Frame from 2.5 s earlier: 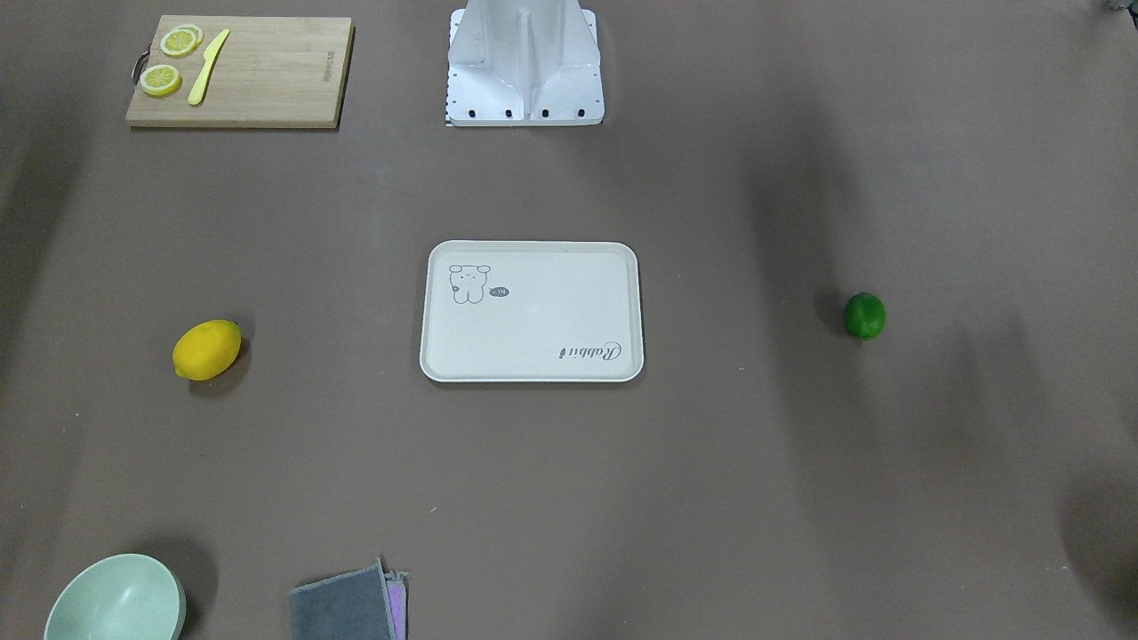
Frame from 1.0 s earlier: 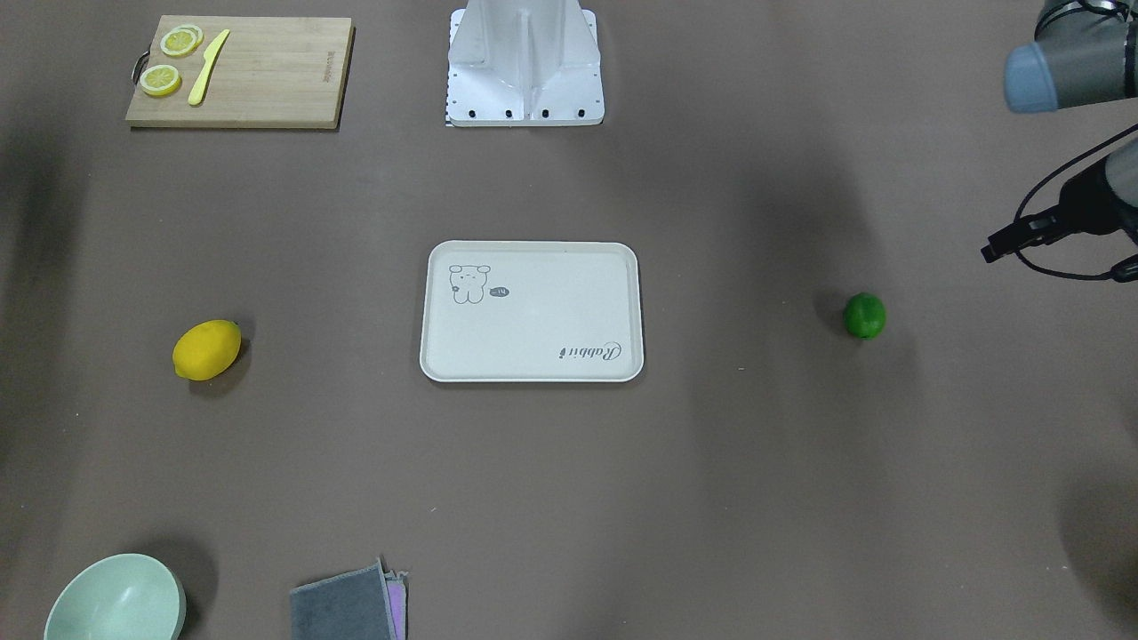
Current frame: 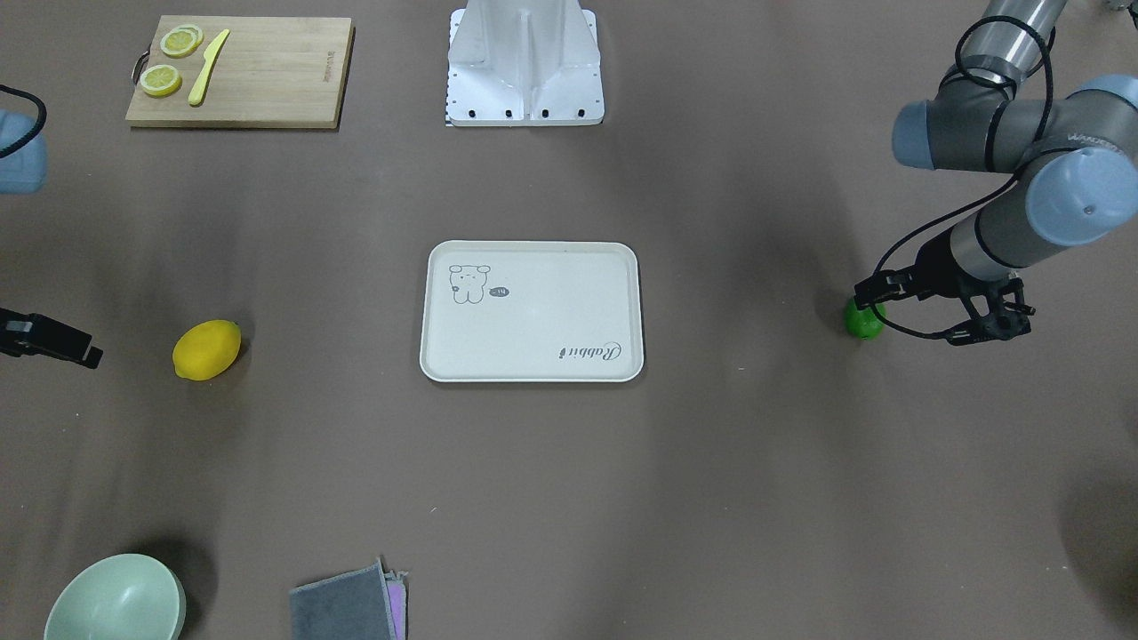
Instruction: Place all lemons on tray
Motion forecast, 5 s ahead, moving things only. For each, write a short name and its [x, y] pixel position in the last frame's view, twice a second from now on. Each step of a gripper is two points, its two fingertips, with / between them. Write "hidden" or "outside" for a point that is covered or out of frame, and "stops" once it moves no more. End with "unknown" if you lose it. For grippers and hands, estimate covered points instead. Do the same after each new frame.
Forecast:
yellow lemon: [206, 350] [206, 350] [206, 350] [206, 350] [207, 350] [209, 351] [212, 352] [247, 357] [325, 369] [373, 356] [412, 337]
green lime: [864, 315] [864, 315] [862, 315] [893, 298] [941, 275] [921, 290] [902, 306] [853, 313] [765, 310] [706, 304] [654, 297]
robot's left gripper: [912, 295]/[856, 303] [886, 305]/[831, 308] [871, 308]/[837, 309] [897, 302]/[866, 303] [959, 260]/[925, 263] [956, 269]/[918, 272] [929, 293]/[887, 294] [859, 312]/[815, 314] [778, 301]/[735, 303] [719, 290]/[678, 292] [660, 286]/[620, 289]
robot's right gripper: [96, 359]/[24, 349] [160, 377]/[95, 356] [190, 373]/[126, 353] [206, 365]/[143, 346] [213, 363]/[151, 346] [230, 356]/[170, 340] [234, 349]/[188, 339] [256, 361]/[208, 354] [342, 362]/[291, 371] [428, 343]/[383, 363] [460, 319]/[418, 340]

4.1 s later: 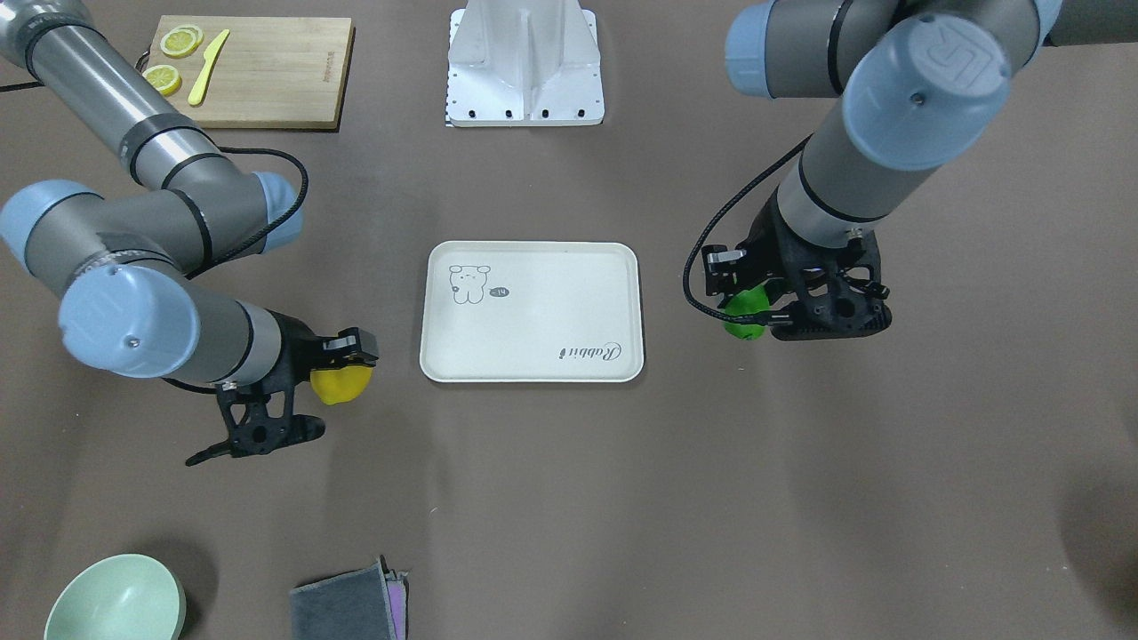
yellow lemon: [341, 372] [381, 352] [421, 333] [450, 319] stops
green lime: [747, 309] [695, 302] [643, 295] [602, 291] [592, 294] [584, 301] [580, 312] stops
robot's left gripper: [764, 298]/[721, 300] [706, 288]/[665, 290] [650, 289]/[611, 292] [622, 292]/[586, 295] [611, 295]/[575, 298] [598, 296]/[564, 300] [608, 292]/[544, 300] [777, 319]/[709, 322] [1027, 317]/[954, 316] [1130, 247]/[1060, 247] [1113, 188]/[1050, 187]
robot's right gripper: [366, 356]/[316, 370] [438, 339]/[393, 359] [463, 313]/[422, 334] [463, 303]/[422, 323] [461, 305]/[412, 328] [453, 316]/[397, 341] [393, 347]/[333, 369] [246, 395]/[185, 416] [169, 363]/[112, 390] [97, 315]/[32, 341] outside

